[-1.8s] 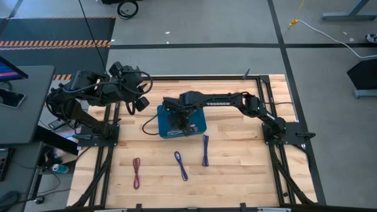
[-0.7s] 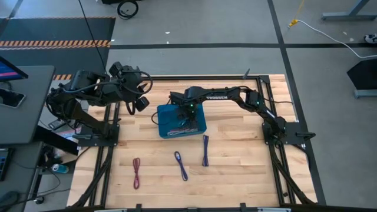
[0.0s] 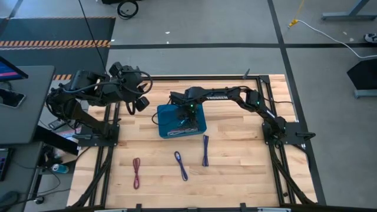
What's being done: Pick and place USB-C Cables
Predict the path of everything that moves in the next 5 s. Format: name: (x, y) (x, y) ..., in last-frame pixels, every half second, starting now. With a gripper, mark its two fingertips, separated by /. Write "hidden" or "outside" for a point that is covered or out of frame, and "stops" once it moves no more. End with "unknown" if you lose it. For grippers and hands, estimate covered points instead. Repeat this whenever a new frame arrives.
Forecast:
teal cable: (185, 121) (184, 121) (184, 121) (184, 121) (185, 118) (180, 121) (175, 122) stops
robot's right gripper: (189, 123)/(187, 117) (184, 121)/(183, 115) (188, 122)/(186, 116) (186, 119)/(186, 118) (186, 117)/(186, 117) (177, 117)/(177, 117) (182, 119)/(182, 119) (179, 121)/(179, 119) (178, 119)/(177, 113) (180, 117)/(180, 111) (185, 99)/(185, 99)

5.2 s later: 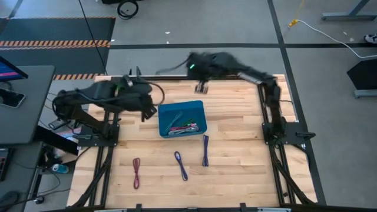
teal cable: (174, 121) (174, 121) (174, 121) (174, 121) (175, 122) (176, 122) (177, 122) (177, 122) (179, 123) (181, 124) (184, 124)
robot's left gripper: (146, 90)/(150, 95) (173, 104)/(176, 108) (171, 109)/(177, 113) (170, 117)/(176, 122) (171, 119)/(176, 124) (177, 123)/(178, 124) (173, 117)/(176, 125) (177, 115)/(180, 122) (176, 117)/(179, 124) (180, 120)/(181, 121) (193, 117)/(193, 118)
robot's right gripper: (199, 77)/(199, 75) (234, 43)/(235, 41) (243, 46)/(245, 44) (240, 46)/(242, 44) (236, 48)/(237, 46) (236, 49)/(237, 47) (234, 51)/(236, 49) (233, 56)/(233, 53) stops

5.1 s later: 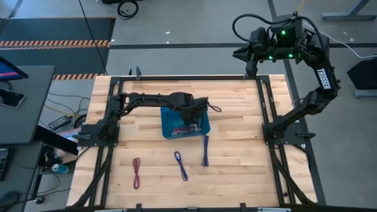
robot's left gripper: (192, 121)/(192, 122) (188, 128)/(188, 128) (190, 123)/(191, 129) (176, 114)/(180, 121) (165, 123)/(170, 131) (136, 149)/(145, 152) (128, 177)/(137, 178) (134, 174)/(142, 174) (132, 175)/(140, 175) (134, 176)/(142, 175) (142, 172)/(143, 172)

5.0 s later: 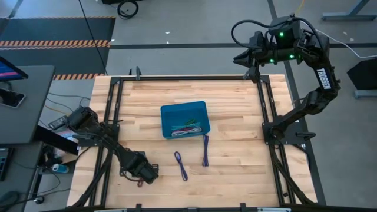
maroon cable: (139, 172) (162, 117) (177, 90) (181, 105) (185, 120) stops
robot's left gripper: (142, 172)/(143, 172) (168, 124)/(169, 124) (178, 94)/(179, 94) (180, 115)/(180, 116) (182, 124)/(182, 125) (183, 123)/(184, 126) (186, 114)/(189, 120) (181, 109)/(186, 116) (175, 130)/(183, 135) (173, 153)/(182, 154) (180, 169)/(188, 168)

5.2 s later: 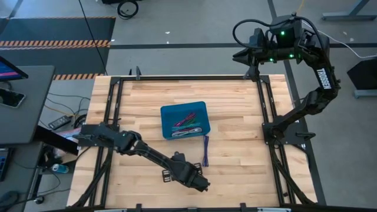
blue cable: hidden hidden hidden hidden (190, 111) (183, 120) (186, 125) stops
robot's left gripper: (177, 173)/(185, 171) (182, 174)/(189, 172) (184, 171)/(185, 171) (185, 129)/(186, 129) (179, 108)/(179, 108) (175, 121)/(176, 121) (178, 126)/(178, 127) (185, 118)/(188, 122) (196, 128)/(203, 132) (204, 148)/(212, 149) (208, 158)/(215, 158)
robot's right gripper: (232, 60)/(233, 57) (233, 61)/(233, 58) (233, 61)/(233, 59) (232, 59)/(232, 56) (231, 58)/(232, 55) (233, 54)/(234, 51) (233, 54)/(234, 51) (234, 56)/(235, 54) (248, 39)/(250, 37) (248, 42)/(250, 40) (247, 45)/(248, 42)

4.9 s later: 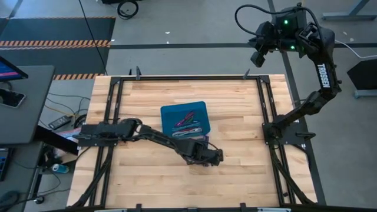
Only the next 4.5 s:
purple cable: (206, 151) (205, 151) (205, 151) (205, 151) (206, 151) (202, 142) (197, 125) (189, 95) (178, 106) (185, 124)
robot's left gripper: (207, 160)/(214, 159) (211, 159)/(217, 158) (202, 155)/(208, 156) (202, 158)/(207, 159) (203, 160)/(208, 161) (211, 158)/(212, 159) (184, 127)/(185, 127) (178, 97)/(179, 98) (167, 109)/(167, 109) (179, 125)/(179, 125)

